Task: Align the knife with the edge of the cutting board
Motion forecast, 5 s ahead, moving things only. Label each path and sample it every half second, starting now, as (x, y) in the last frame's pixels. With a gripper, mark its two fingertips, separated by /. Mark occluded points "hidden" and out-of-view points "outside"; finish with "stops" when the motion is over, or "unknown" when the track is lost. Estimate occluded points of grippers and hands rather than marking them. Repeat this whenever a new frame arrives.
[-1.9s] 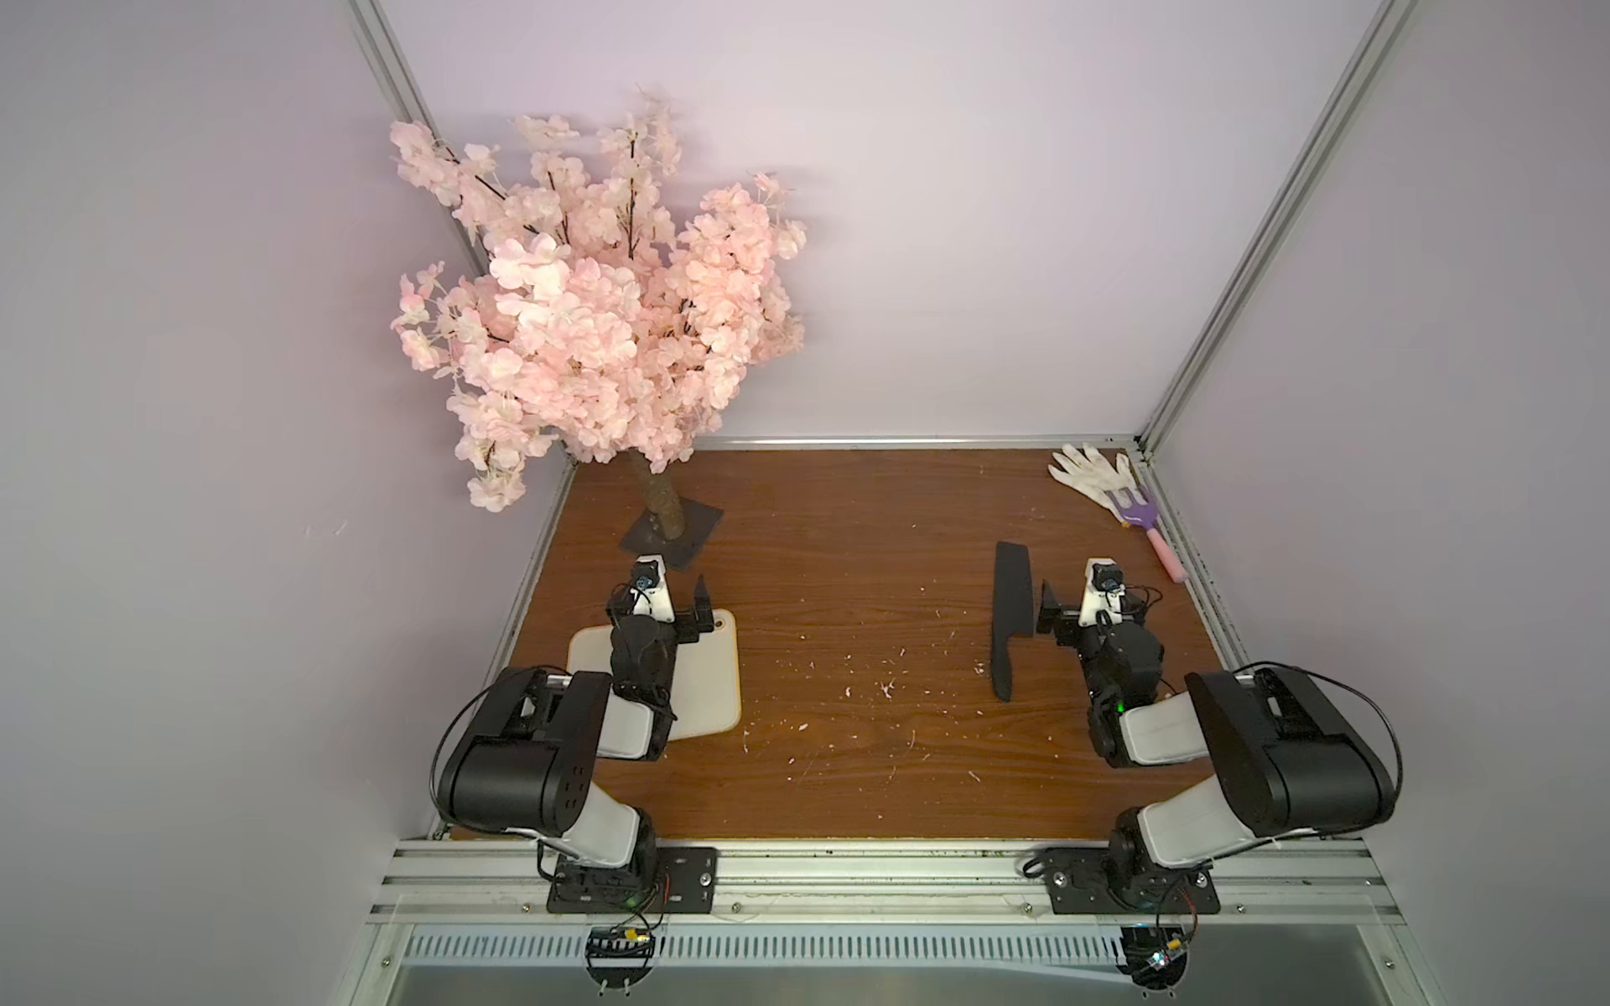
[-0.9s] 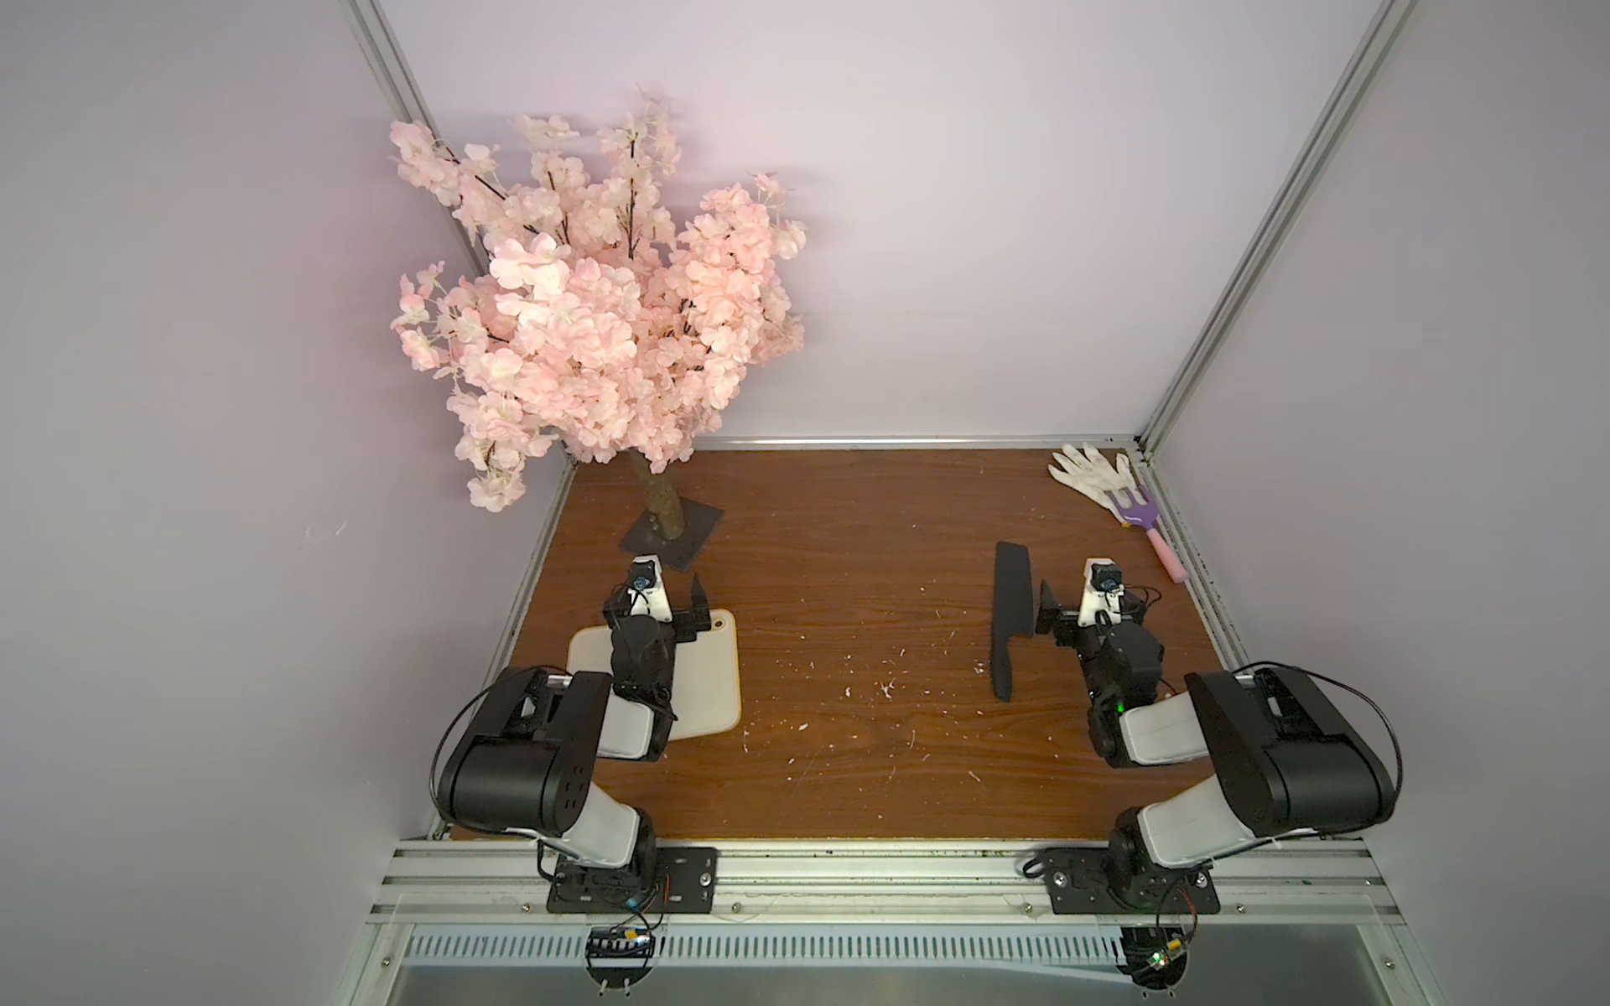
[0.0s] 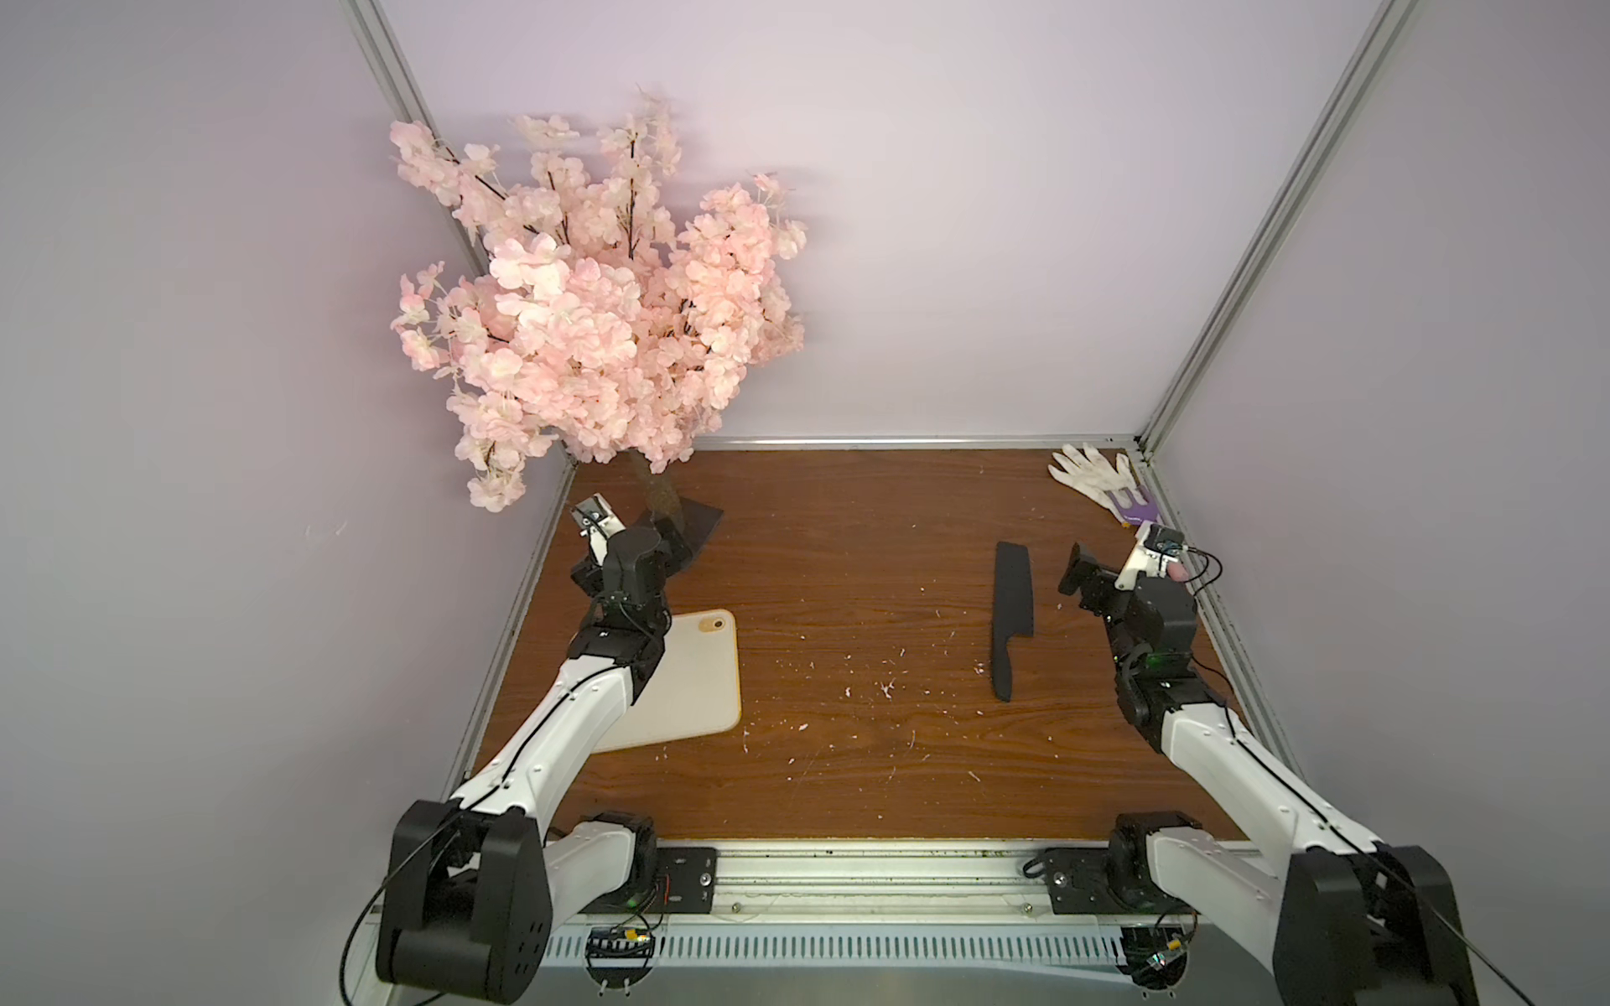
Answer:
cream cutting board: (652, 679) (652, 679) (652, 679) (652, 679) (652, 679) (656, 678) (659, 677) (662, 677) (662, 677) (673, 675) (708, 669)
robot's left gripper: (599, 549)/(657, 516) (579, 631)/(629, 580) (549, 697)/(584, 634) (520, 700)/(553, 640) (534, 699)/(574, 644) (553, 687)/(597, 638) (571, 680)/(616, 633) (559, 691)/(605, 642) (558, 692)/(606, 645) (584, 688)/(629, 640) (627, 685)/(674, 640)
robot's right gripper: (1075, 544)/(1137, 562) (1043, 551)/(1099, 561) (1020, 555)/(1070, 559) (1015, 553)/(1063, 556) (1009, 551)/(1055, 552) (1009, 550)/(1056, 552) (1009, 549)/(1054, 548) (1009, 549)/(1054, 548) (1009, 549)/(1055, 548) (1005, 552)/(1050, 551) (947, 566)/(984, 558)

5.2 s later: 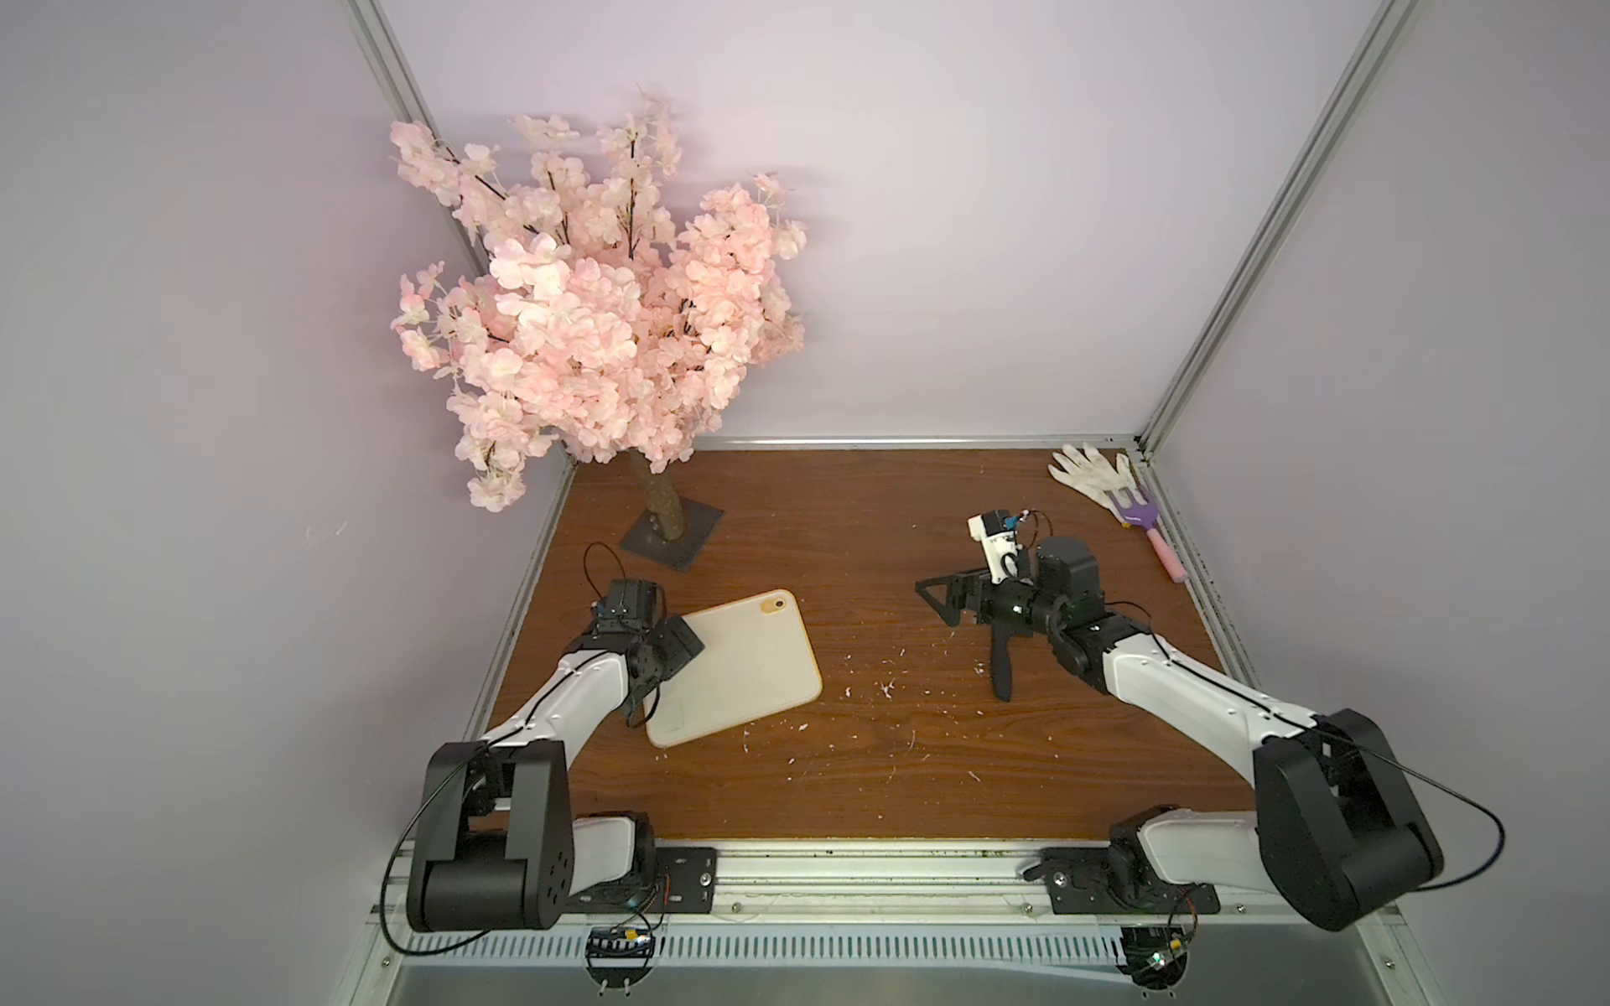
cream cutting board: (724, 666) (742, 661) (749, 654) (760, 646) (787, 634) (813, 629) (833, 630) stops
robot's left gripper: (643, 688)/(691, 645) (663, 691)/(713, 651) (669, 683)/(720, 646) (680, 659)/(733, 628) (706, 637)/(760, 614) (735, 629)/(791, 615) (759, 623)/(814, 610) stops
robot's right gripper: (916, 585)/(952, 575) (865, 651)/(900, 636) (851, 650)/(887, 635) (827, 635)/(863, 620) (824, 641)/(863, 628) (842, 635)/(887, 626) (865, 639)/(912, 635) (874, 633)/(922, 632) stops

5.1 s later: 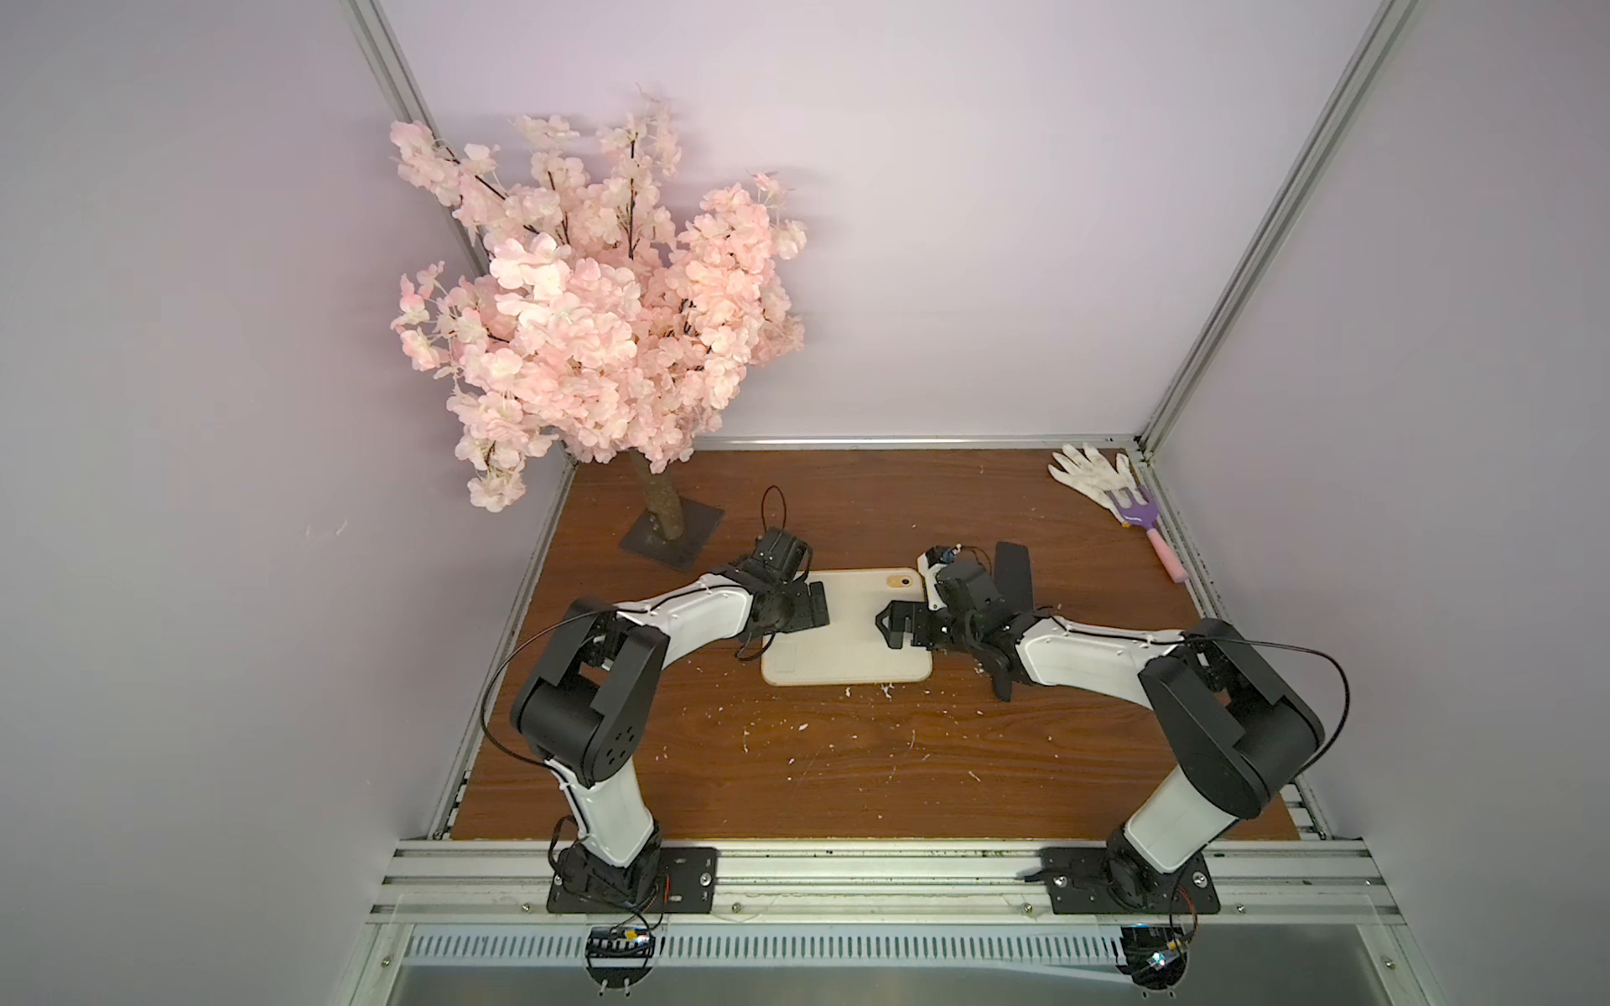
robot's left gripper: (769, 625)/(824, 613) (772, 623)/(827, 612) (772, 623)/(827, 611) (743, 592)/(799, 575) (754, 505)/(817, 494) (784, 517)/(848, 521) (807, 518)/(872, 528) (813, 519)/(877, 530) (842, 526)/(909, 547) stops
robot's right gripper: (875, 620)/(922, 622) (867, 623)/(914, 623) (868, 625)/(914, 625) (897, 608)/(947, 605) (944, 622)/(999, 621) (978, 637)/(1036, 640) (985, 652)/(1038, 659) (988, 653)/(1032, 660) (987, 643)/(1026, 650) (982, 641)/(1012, 644) (978, 634)/(1006, 637)

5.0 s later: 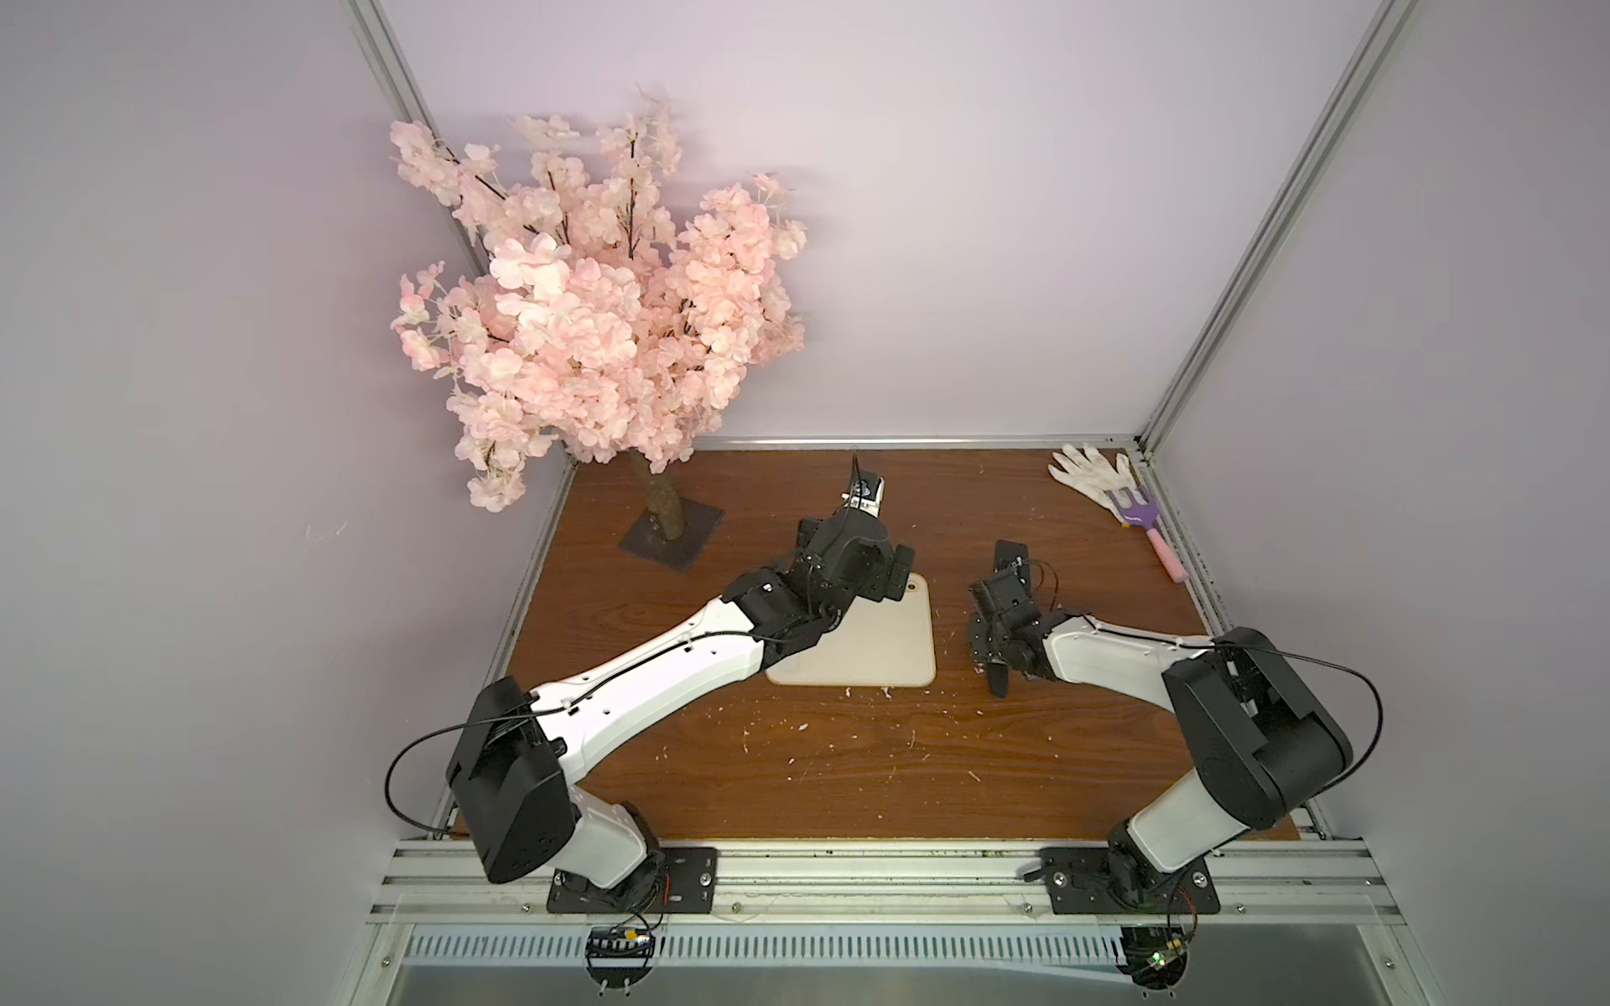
black knife: (1006, 614) (1006, 613) (1004, 611) (1002, 611) (1000, 614) (998, 617) (988, 610) (966, 605) (942, 612) (924, 616) (910, 624)
robot's left gripper: (835, 525)/(902, 546) (831, 524)/(899, 543) (825, 521)/(893, 539) (821, 518)/(890, 535) (818, 517)/(887, 533) (816, 516)/(885, 532) (814, 515)/(884, 531) (812, 514)/(882, 530) (808, 515)/(877, 530) (791, 512)/(862, 524) (769, 500)/(842, 504)
robot's right gripper: (978, 634)/(1006, 637) (978, 633)/(1005, 636) (982, 632)/(1002, 635) (984, 631)/(999, 633) (987, 638)/(1002, 640) (981, 645)/(996, 646) (978, 640)/(993, 641) (953, 633)/(968, 633) (924, 641)/(939, 641) (906, 645)/(921, 646) (892, 657)/(907, 658)

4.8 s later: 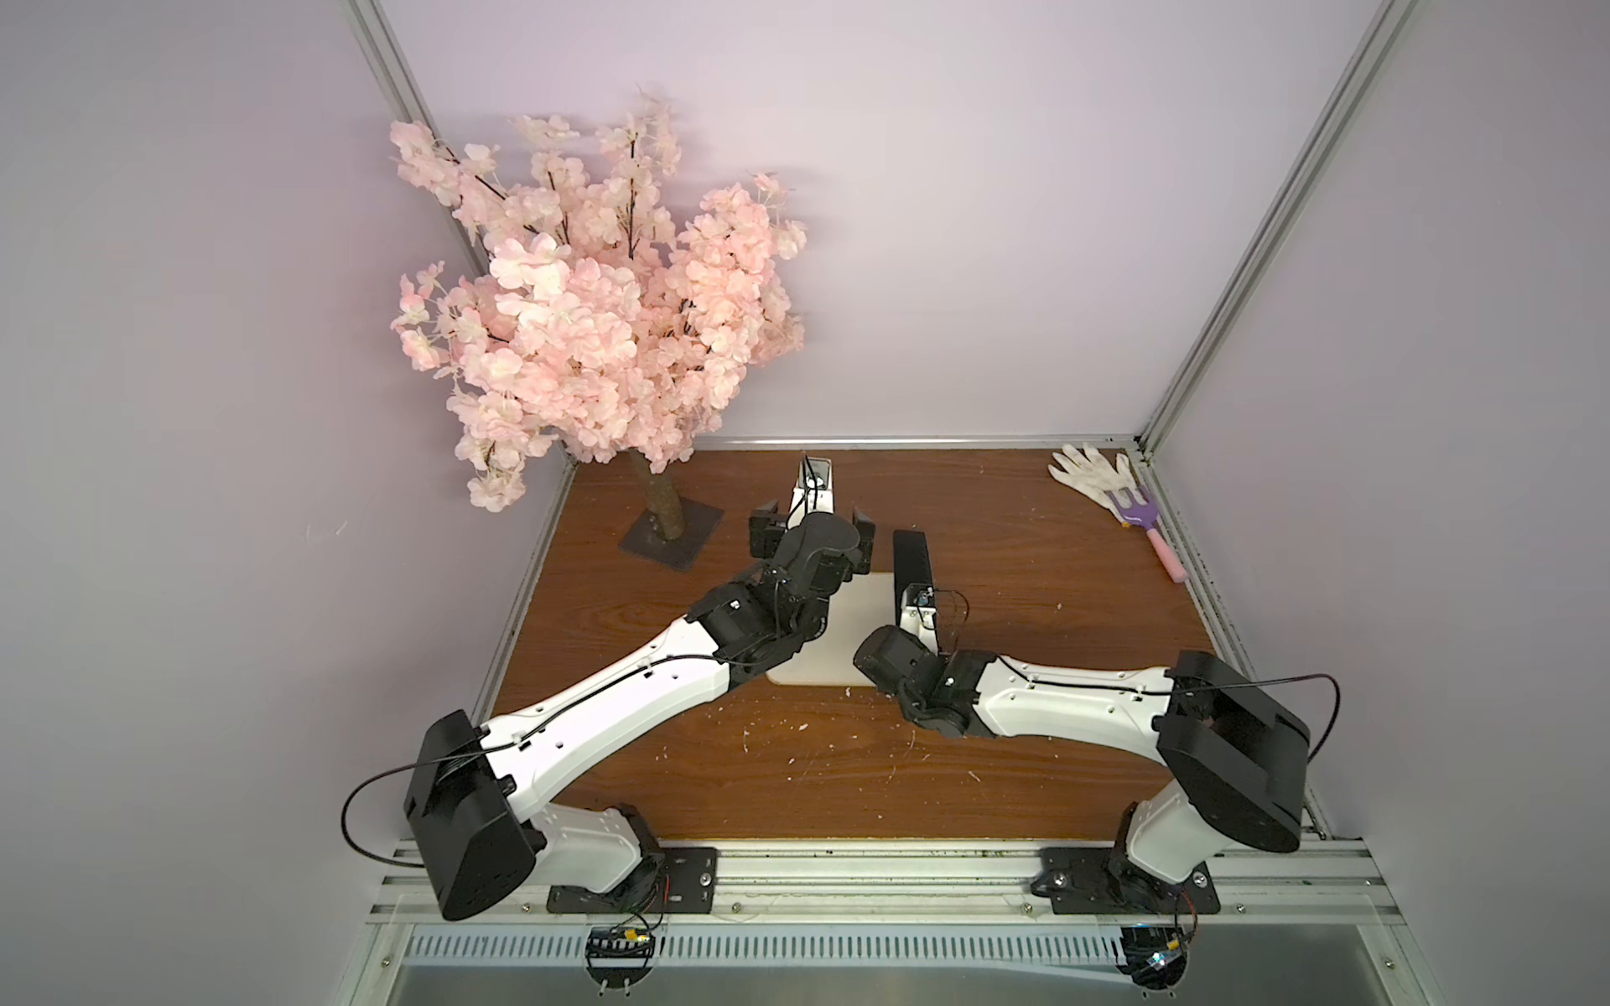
robot's left gripper: (780, 503)/(853, 511) (758, 495)/(832, 497) (743, 494)/(818, 493) (731, 489)/(805, 484) stops
robot's right gripper: (894, 649)/(909, 649) (885, 664)/(901, 665) (882, 667)/(897, 668) (888, 674)/(904, 675) (892, 683)/(907, 684) (890, 683)/(905, 684) (892, 682)/(906, 683) (891, 680)/(906, 681) stops

